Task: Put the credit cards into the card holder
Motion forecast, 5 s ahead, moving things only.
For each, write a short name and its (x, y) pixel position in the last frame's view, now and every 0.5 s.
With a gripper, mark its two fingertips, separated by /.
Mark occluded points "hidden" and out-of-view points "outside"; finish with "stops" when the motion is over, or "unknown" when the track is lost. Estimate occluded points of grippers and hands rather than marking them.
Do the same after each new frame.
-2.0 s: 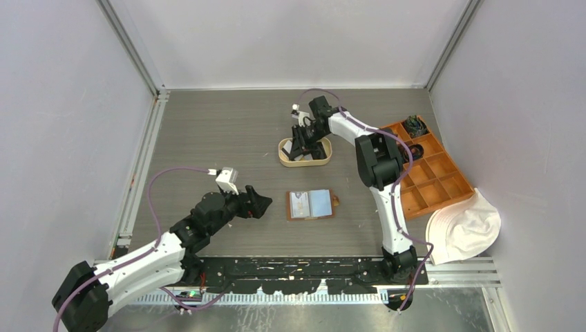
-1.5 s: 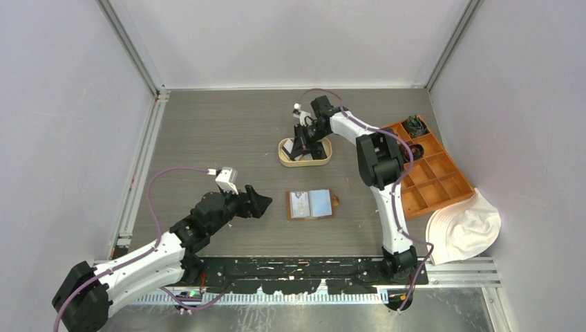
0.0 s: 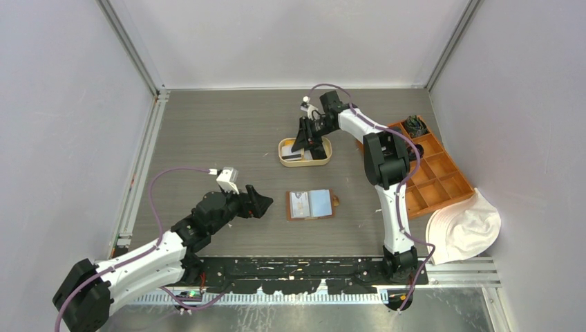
orange credit card: (295, 145) (299, 145) (303, 144) (307, 144) (313, 143) (315, 142) (306, 144) (297, 161) (289, 183) (289, 204) (290, 204)
robot's left gripper: (253, 195)/(271, 198) (253, 195)/(271, 198) (254, 196)/(271, 199) (254, 195)/(271, 198) (260, 191)/(274, 192) (280, 177)/(288, 176) (295, 155)/(300, 154) (297, 146)/(298, 146) (289, 184)/(290, 184) (290, 199)/(290, 200) (293, 197)/(294, 201)
robot's right gripper: (292, 151)/(295, 152) (298, 151)/(301, 152) (305, 148)/(308, 149) (312, 147)/(313, 147) (324, 140)/(324, 140) (320, 146)/(320, 146) (311, 145)/(311, 145) (303, 155)/(303, 155) (314, 198)/(312, 176) (303, 218)/(299, 201) (293, 210)/(293, 210)

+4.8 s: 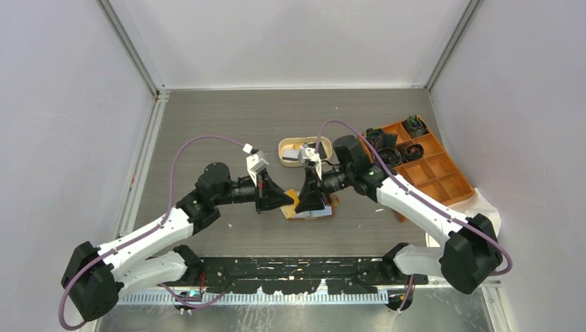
orange credit card: (290, 204) (289, 205) (290, 204) (289, 202) (288, 200) (286, 199) (283, 199) (277, 203) (286, 209) (292, 205) (292, 204)
robot's left gripper: (293, 199)/(294, 199) (281, 196)/(285, 211) (264, 194)/(267, 209) (265, 194)/(269, 207) (277, 203)/(282, 210) (280, 199)/(282, 202) (280, 198)/(280, 198) (273, 205)/(274, 205) (281, 203)/(282, 203) (287, 203)/(287, 202) (287, 200)/(287, 200)
robot's right gripper: (295, 210)/(294, 206) (294, 211)/(294, 211) (296, 210)/(296, 210) (295, 209)/(295, 209) (292, 207)/(292, 206) (292, 206)/(292, 206) (298, 211)/(298, 201) (332, 210)/(330, 188) (338, 209)/(333, 191) (327, 207)/(322, 195) (324, 205)/(320, 190)

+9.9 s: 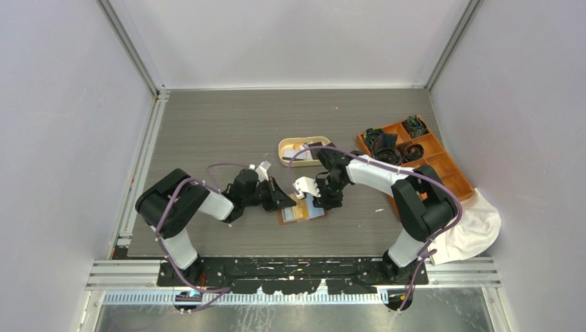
robot's right gripper: (326, 209)/(323, 198) (326, 209)/(322, 196) (309, 205)/(309, 204) (289, 215)/(289, 215) (293, 211)/(293, 211) (295, 209)/(295, 209) (298, 209)/(298, 209) (300, 208)/(300, 208) (299, 210)/(299, 210) (297, 213)/(297, 213) (304, 206)/(304, 206)

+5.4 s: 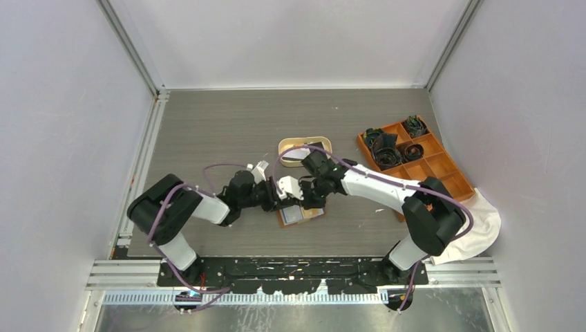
orange credit card: (310, 207) (307, 205) (307, 205) (306, 205) (305, 205) (304, 205) (301, 205) hidden hidden (287, 211) (287, 210)
robot's left gripper: (293, 203)/(296, 201) (281, 194)/(284, 194) (269, 203)/(275, 203) (271, 208)/(276, 207) (273, 212)/(278, 211) (275, 213)/(279, 211) (275, 212)/(279, 211) (275, 212)/(278, 211) (276, 212)/(279, 211) (273, 208)/(277, 207) (260, 182)/(276, 186)
robot's right gripper: (305, 208)/(305, 205) (309, 194)/(312, 191) (310, 202)/(314, 201) (311, 201)/(315, 200) (311, 202)/(316, 201) (309, 201)/(312, 201) (304, 197)/(307, 198) (298, 198)/(301, 200) (290, 209)/(294, 211) (298, 202)/(302, 199) (310, 154)/(329, 140)

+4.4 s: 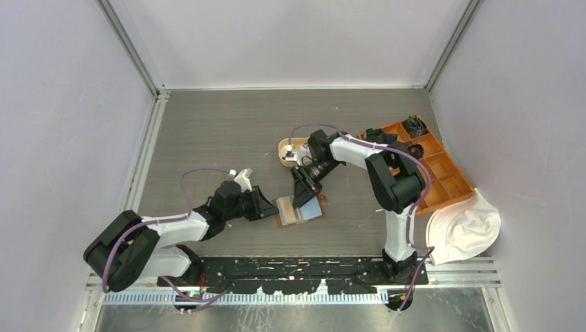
robot's left gripper: (275, 210)/(278, 210) (263, 190)/(276, 193) (254, 151)/(274, 159) (243, 156)/(266, 169) (234, 165)/(257, 178) stops
robot's right gripper: (294, 207)/(298, 206) (309, 166)/(325, 149) (300, 130)/(316, 124) (305, 137)/(323, 131) (311, 152)/(326, 148) (305, 150)/(323, 146) (302, 151)/(318, 148) (300, 152)/(315, 150) (292, 155)/(304, 155) (292, 154)/(299, 155) (287, 154)/(291, 156)

